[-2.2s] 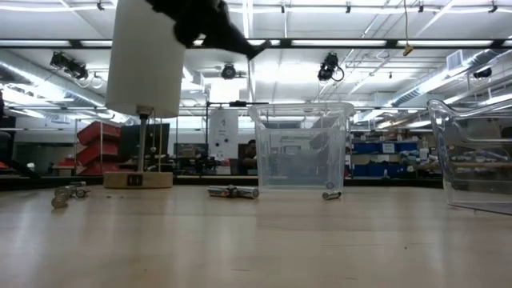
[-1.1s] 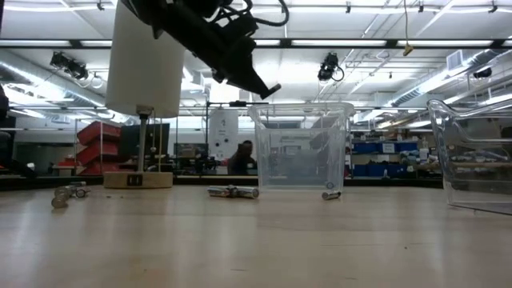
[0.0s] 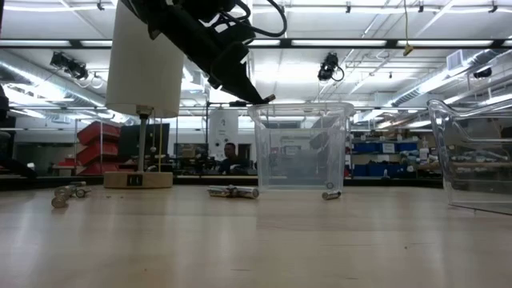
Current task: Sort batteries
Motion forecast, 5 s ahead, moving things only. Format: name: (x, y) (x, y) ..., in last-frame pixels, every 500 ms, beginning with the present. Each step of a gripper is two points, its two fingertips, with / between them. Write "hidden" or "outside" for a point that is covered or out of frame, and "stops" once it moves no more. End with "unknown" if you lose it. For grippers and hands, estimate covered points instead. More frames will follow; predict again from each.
small cylindrical battery: (265, 101) (265, 101) (265, 100) (265, 100) (265, 99) (266, 97) (266, 97) (275, 115) (311, 187) (323, 187) (331, 188)
robot's left gripper: (260, 103)/(261, 103) (261, 103)/(261, 103) (260, 103)/(261, 103) (260, 103)/(262, 103) (261, 102)/(262, 102) (263, 100)/(264, 100) (263, 100)/(264, 100) (263, 100)/(264, 100) (262, 100)/(265, 99) (273, 76)/(275, 75) (226, 47)/(225, 41)

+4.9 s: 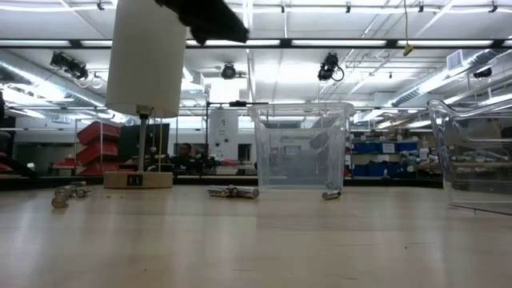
robot's left gripper: (246, 40)/(245, 35) (126, 98)/(124, 93) (89, 130)/(92, 130) (81, 161)/(88, 161) (71, 170)/(80, 171) (63, 178)/(72, 179) (64, 178)/(73, 179) stops

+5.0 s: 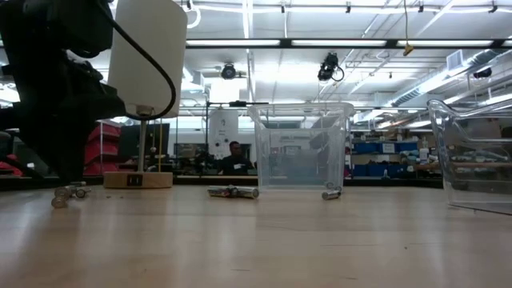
black and copper battery: (65, 193) (65, 193) (48, 192) (44, 192) (44, 192) (43, 192) (41, 191) (40, 191) (41, 192) (41, 192) (45, 189)
robot's left gripper: (67, 178)/(76, 179) (67, 181)/(76, 181) (51, 193)/(61, 194) (46, 194)/(54, 194) (47, 194)/(49, 194) (53, 185)/(55, 185) (51, 177)/(52, 177) (42, 179)/(52, 181) (31, 196)/(42, 198) (32, 202)/(39, 203) (40, 192)/(42, 193)

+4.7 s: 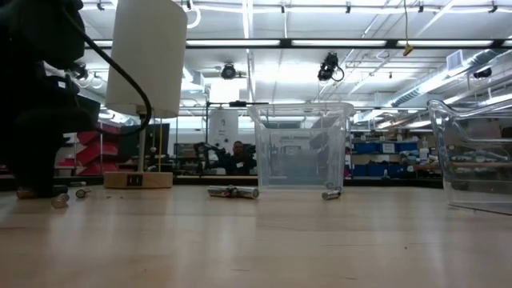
black and copper battery: (42, 192) (48, 187) (79, 159) (156, 79) (232, 22) (270, 40) (288, 84) (289, 103) (289, 104) (289, 104) (306, 167)
robot's left gripper: (33, 202)/(36, 203) (45, 189)/(47, 190) (63, 175)/(64, 175) (162, 81)/(163, 80) (242, 14)/(243, 14) (273, 39)/(274, 38) (288, 91)/(289, 91) (289, 106)/(291, 107) stops

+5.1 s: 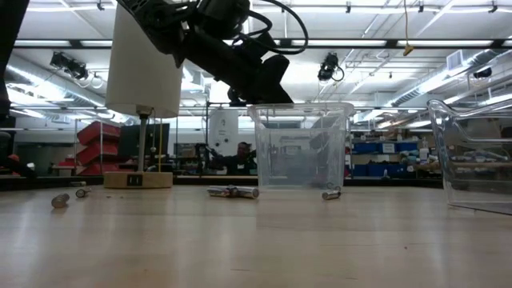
robot's left gripper: (287, 105)/(293, 105) (298, 69)/(304, 67) (290, 21)/(294, 15) (223, 44)/(223, 34) (119, 86)/(113, 76) (90, 118)/(76, 114) (78, 164)/(59, 164) (80, 172)/(56, 174) (82, 179)/(50, 183) (78, 184)/(46, 189) (84, 183)/(52, 188)

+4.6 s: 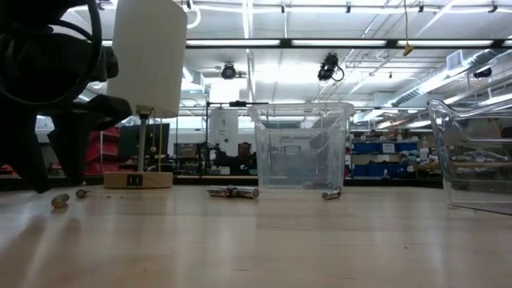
small cylindrical battery: (60, 201) (60, 201) (60, 201) (62, 199) (67, 196) (85, 178) (155, 105) (226, 31) (251, 47) (276, 63) (282, 83)
robot's left gripper: (76, 185)/(44, 191) (84, 183)/(52, 188) (77, 205)/(44, 213) (68, 208)/(47, 214) (58, 211)/(54, 212) (69, 195)/(66, 195) (110, 168)/(107, 169) (230, 32)/(230, 32) (264, 7)/(264, 7) (290, 48)/(291, 48) (278, 87)/(279, 87)

